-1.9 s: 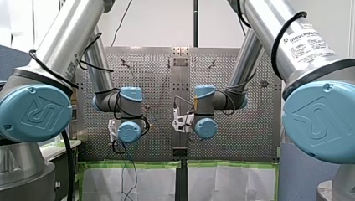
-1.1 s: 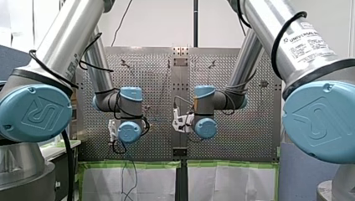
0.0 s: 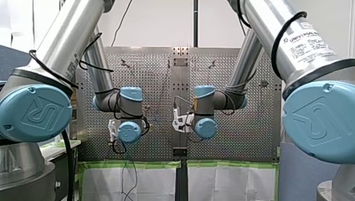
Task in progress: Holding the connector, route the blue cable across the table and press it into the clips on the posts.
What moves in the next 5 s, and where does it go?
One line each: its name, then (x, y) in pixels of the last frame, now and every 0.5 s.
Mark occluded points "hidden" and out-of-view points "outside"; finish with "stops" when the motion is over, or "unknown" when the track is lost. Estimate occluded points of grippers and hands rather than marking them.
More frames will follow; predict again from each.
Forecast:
thin blue cable with connector: (132, 158) (132, 158) (132, 158) (132, 158) (132, 158) (132, 158) (132, 158) (132, 158) (132, 156) (132, 154) (132, 145)
robot's left gripper: (145, 121) (145, 121) (145, 121) (145, 121) (145, 121) (145, 121) (145, 121) (144, 121) (143, 115) (143, 120) (144, 105)
robot's right gripper: (190, 120) (190, 120) (190, 120) (190, 120) (190, 120) (190, 120) (189, 133) (189, 135) (189, 135) (191, 130) (182, 106)

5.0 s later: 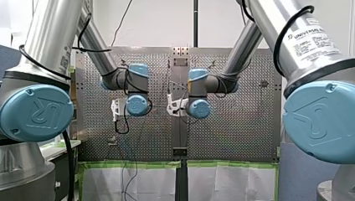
thin blue cable with connector: (132, 145) (129, 137) (120, 131) (118, 129) (116, 128) (114, 127) (112, 126) (110, 125) stops
robot's left gripper: (144, 105) (132, 88) (122, 76) (122, 66) (117, 62) (116, 64) (115, 62) (113, 60) (111, 60) (112, 61) (113, 64)
robot's right gripper: (182, 106) (173, 76) (166, 69) (155, 69) (154, 64) (152, 69) (150, 68) (148, 63) (145, 57) (146, 58) (148, 60)

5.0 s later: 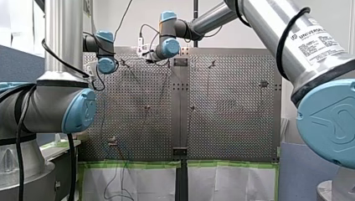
thin blue cable with connector: (109, 126) (106, 127) (109, 128) (109, 128) (110, 129) (112, 129) (119, 128) (124, 124) stops
robot's left gripper: (113, 64) (114, 62) (114, 68) (113, 71) (112, 74) (108, 77) (112, 80) (118, 68) (123, 50) (130, 52) (133, 54)
robot's right gripper: (148, 60) (151, 60) (156, 61) (157, 67) (155, 65) (155, 62) (155, 62) (158, 63) stops

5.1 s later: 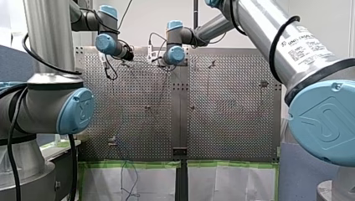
thin blue cable with connector: (123, 122) (122, 123) (122, 124) (122, 125) (122, 126) (122, 126) (122, 125) (118, 126) (115, 128) (124, 131) (127, 134)
robot's left gripper: (133, 54) (135, 55) (139, 59) (141, 62) (141, 69) (139, 67) (137, 65) (138, 68) (135, 77) (134, 86) (134, 98)
robot's right gripper: (159, 64) (159, 64) (159, 64) (159, 65) (159, 65) (159, 65) (159, 65) (159, 65) (158, 72) (160, 86) (162, 96)

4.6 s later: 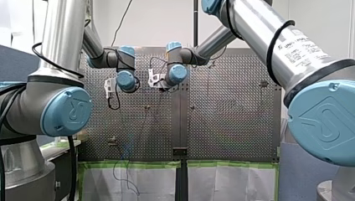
robot's left gripper: (134, 87) (135, 101) (136, 106) (137, 109) (136, 108) (137, 110) (136, 111) (135, 107) (133, 108) (134, 110) (136, 105)
robot's right gripper: (161, 89) (162, 97) (164, 104) (164, 107) (165, 106) (168, 104) (171, 106) (173, 104) (174, 104) stops

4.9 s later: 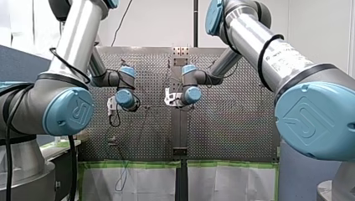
robot's left gripper: (136, 106) (136, 102) (148, 105) (159, 104) (162, 101) (164, 100) (165, 104) (163, 110) (159, 108) (161, 108) (158, 105)
robot's right gripper: (175, 105) (176, 105) (176, 105) (178, 105) (179, 105) (180, 105) (181, 104) (181, 104) (182, 104) (182, 104) (183, 97)

